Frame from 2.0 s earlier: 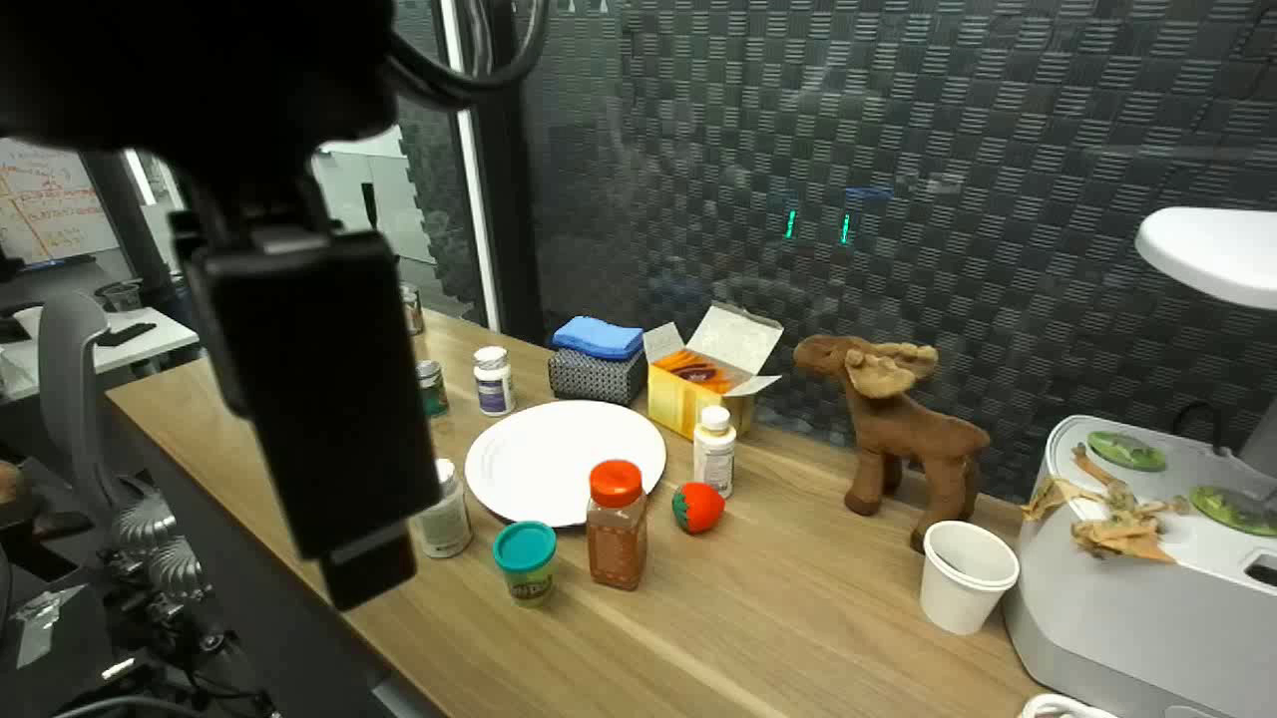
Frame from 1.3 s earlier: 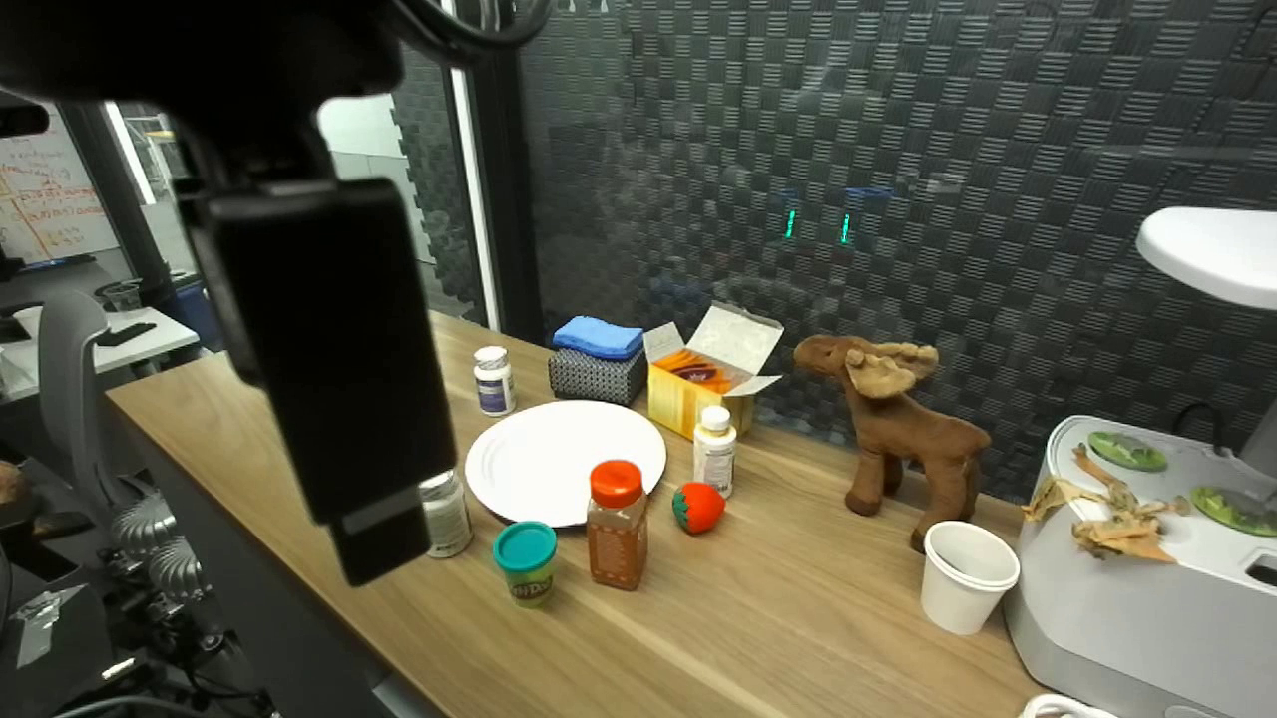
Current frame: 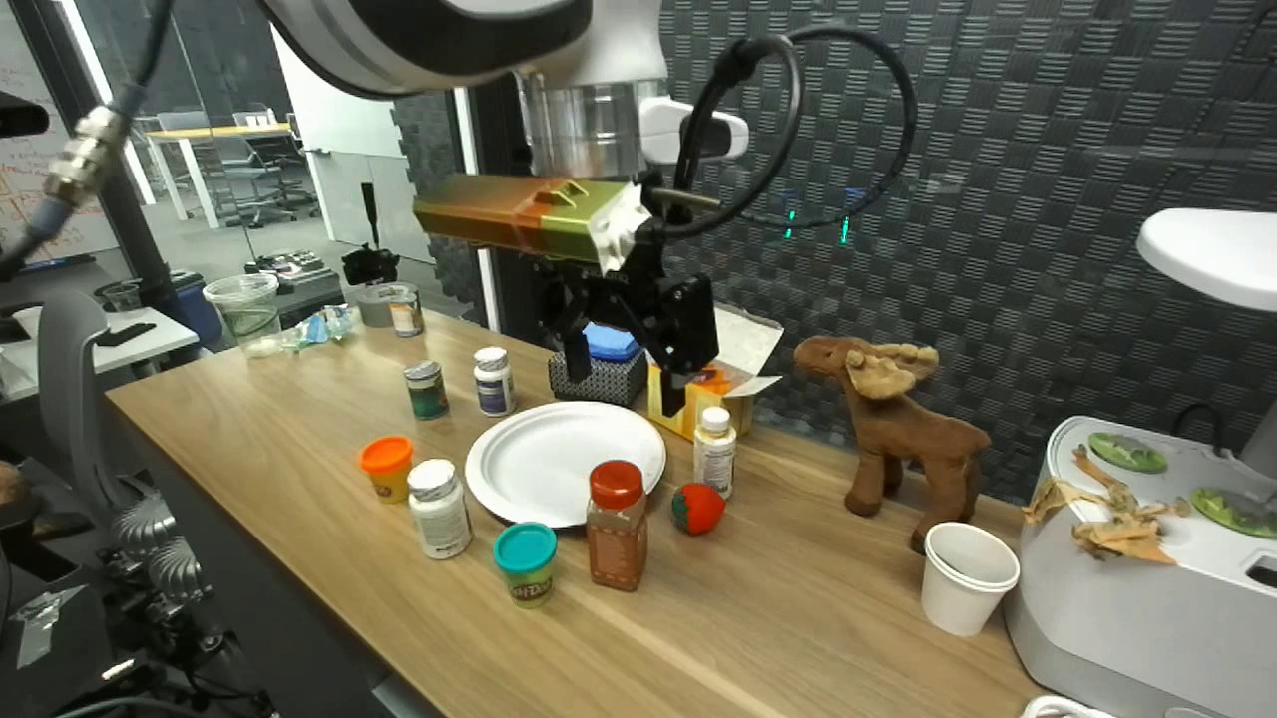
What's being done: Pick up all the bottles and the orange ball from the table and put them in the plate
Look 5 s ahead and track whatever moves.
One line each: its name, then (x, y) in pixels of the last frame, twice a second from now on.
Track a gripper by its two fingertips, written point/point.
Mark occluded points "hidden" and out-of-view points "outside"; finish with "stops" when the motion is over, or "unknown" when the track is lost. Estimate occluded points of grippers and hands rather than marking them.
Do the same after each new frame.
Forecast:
small white bottle with pale yellow label: (714, 453) (714, 453) (714, 453) (714, 453) (721, 453) (715, 422) (629, 403) (589, 418) (593, 416) stops
gripper: (672, 410)/(584, 381) (719, 411)/(636, 387) (741, 419)/(662, 395) (744, 434)/(691, 415) (740, 432)/(715, 423) (738, 398)/(712, 391) (647, 374)/(622, 369) (597, 394)/(574, 391) (604, 385)/(582, 383) (612, 391)/(587, 389) (664, 349)/(598, 344)

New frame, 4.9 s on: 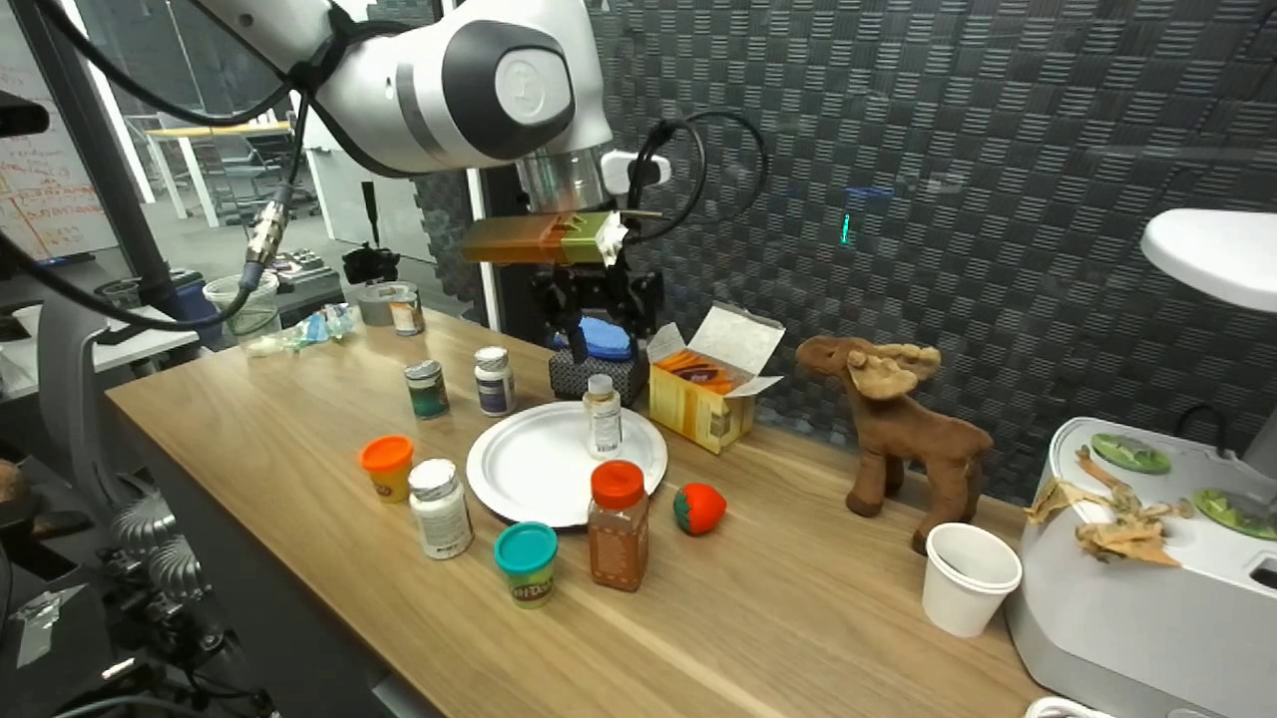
red-orange toy strawberry ball: (696, 507) (696, 507) (696, 507) (696, 507) (696, 507) (700, 506) (713, 502) (711, 492) (696, 489) (706, 489) (716, 490)
gripper: (638, 368)/(584, 363) (729, 382)/(646, 368) (708, 482)/(629, 448) (710, 512)/(637, 469) (737, 522)/(664, 478) (722, 531)/(665, 495) (702, 529)/(687, 519) (723, 526)/(682, 505) (763, 494)/(685, 463) (751, 514)/(676, 482) (733, 523)/(692, 505)

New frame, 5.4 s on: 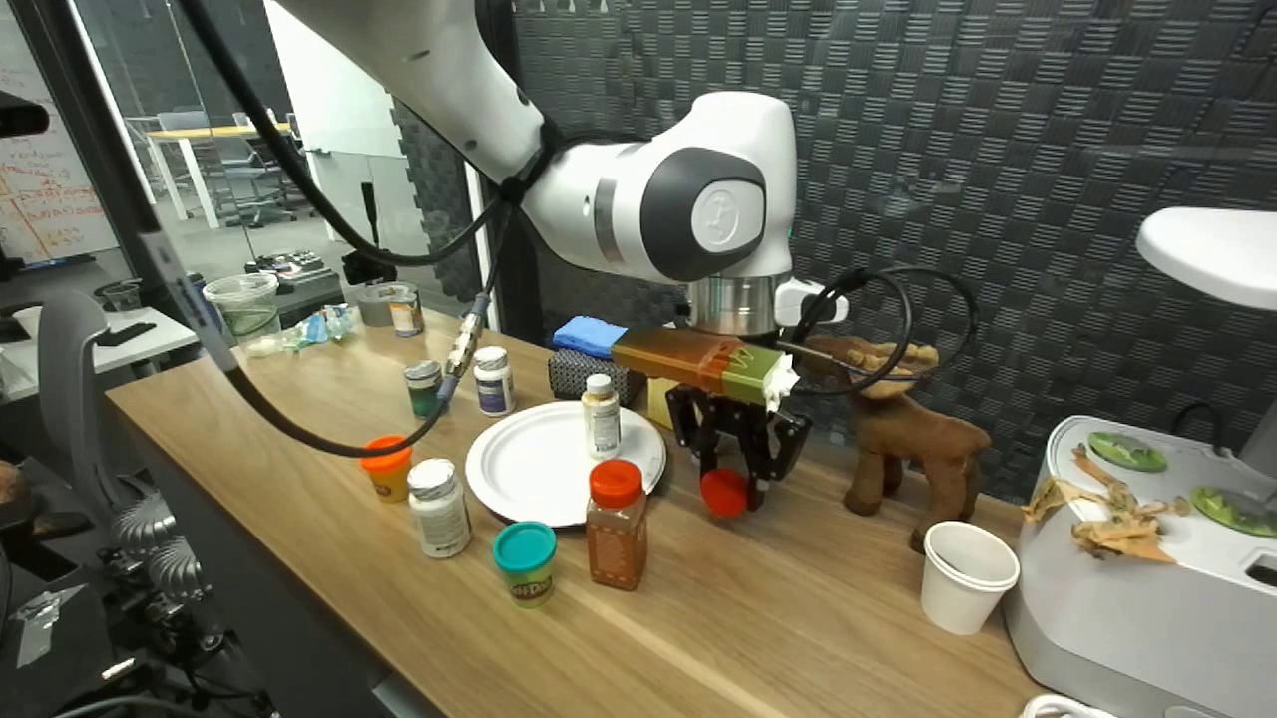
red-orange toy strawberry ball: (724, 491) (681, 441) (635, 434) (588, 438) (591, 443) (593, 465) (596, 464) stops
gripper: (753, 508)/(711, 492) (725, 452)/(685, 437) (626, 468)/(590, 447) (607, 456)/(567, 439) (612, 454)/(571, 442) (635, 451)/(563, 436) (650, 439)/(572, 430) (704, 359)/(615, 350) (660, 434)/(565, 408) (603, 468)/(519, 438) (637, 491)/(549, 464)

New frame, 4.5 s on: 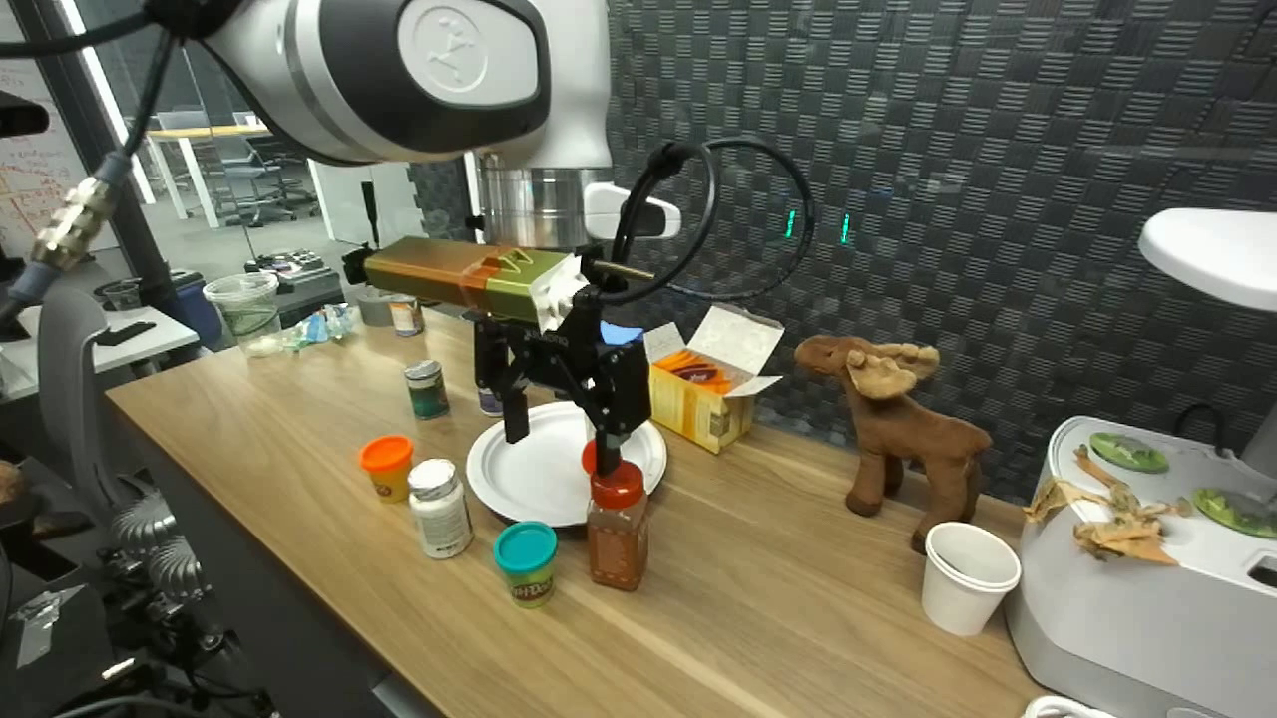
spice bottle with red cap: (617, 525) (617, 525) (617, 525) (618, 523) (626, 514) (626, 435) (562, 436) (514, 435) (531, 430) (547, 435) (560, 436)
gripper: (605, 471)/(521, 441) (638, 491)/(550, 464) (649, 498)/(563, 470) (649, 503)/(590, 484) (647, 495)/(600, 481) (649, 403)/(601, 394) (565, 395)/(522, 384) (533, 413)/(493, 402) (551, 409)/(511, 400) (571, 413)/(531, 407) (591, 412)/(550, 410)

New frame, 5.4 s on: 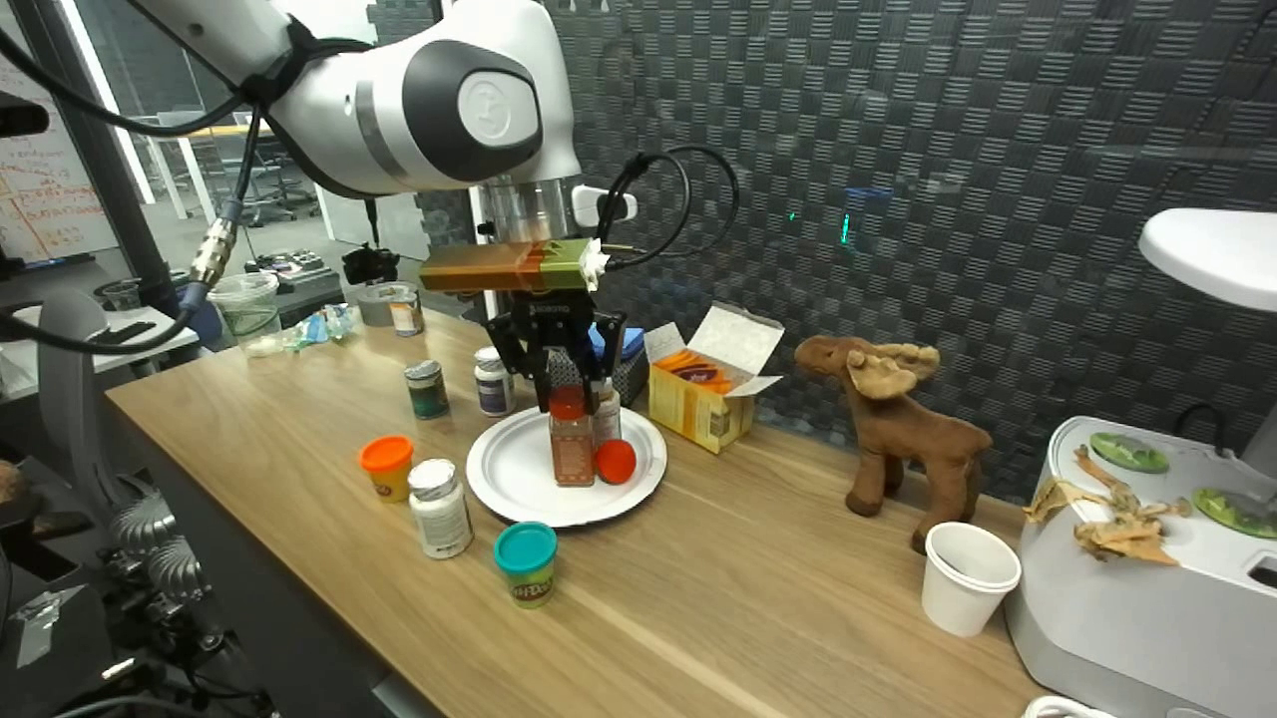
play-dough tub with teal lid: (527, 562) (527, 562) (527, 562) (527, 562) (527, 562) (527, 562) (527, 562) (527, 562) (527, 563) (534, 557) (564, 498)
gripper: (591, 411)/(550, 410) (593, 408)/(552, 407) (596, 404)/(556, 404) (615, 384)/(540, 383) (637, 361)/(561, 351) (618, 443)/(548, 406) (581, 528)/(522, 471) (555, 578)/(505, 510) (537, 600)/(492, 533) (530, 580)/(503, 542) (567, 522)/(538, 491)

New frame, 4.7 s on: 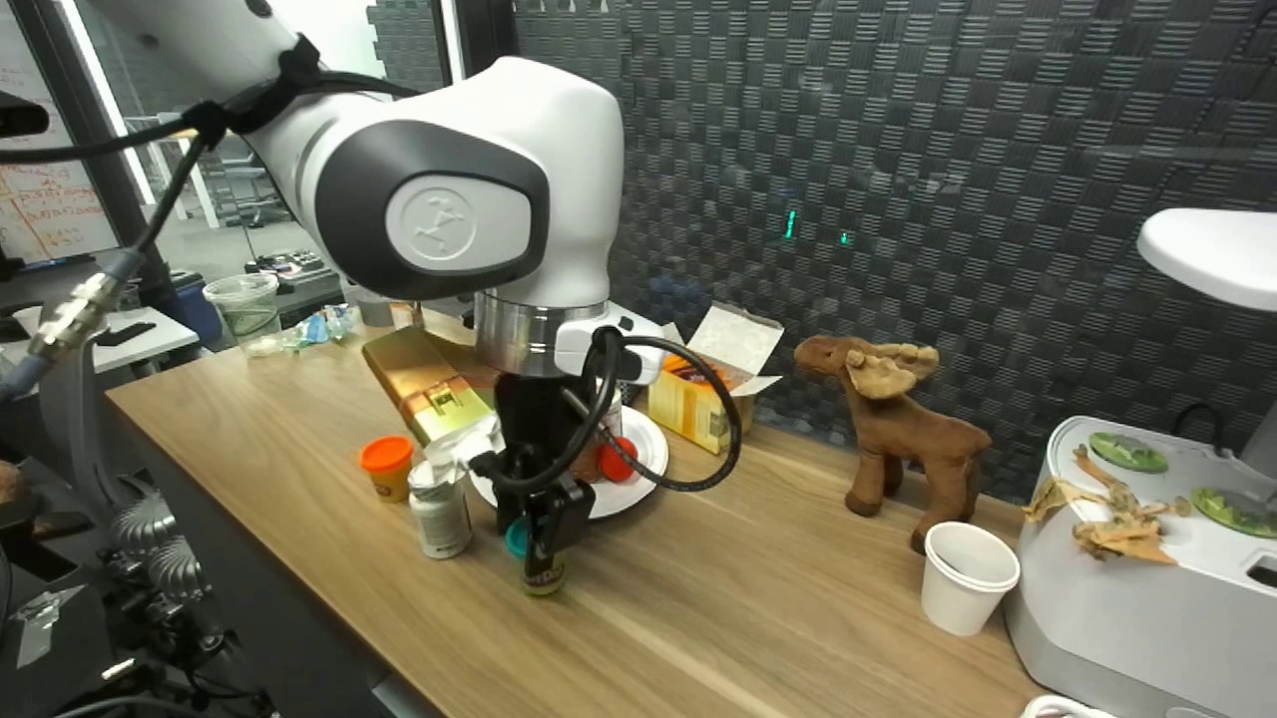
play-dough tub with teal lid: (539, 552) (576, 470) (570, 470) (566, 468) (570, 464) (588, 467) (597, 468) stops
gripper: (536, 571)/(509, 535) (580, 487)/(548, 460) (575, 477)/(542, 454) (570, 477)/(533, 456) (580, 472)/(540, 456) (605, 476)/(563, 465) (623, 474)/(564, 461) (654, 432)/(571, 418) (558, 451)/(480, 423) (455, 472)/(388, 436) (433, 493)/(369, 454)

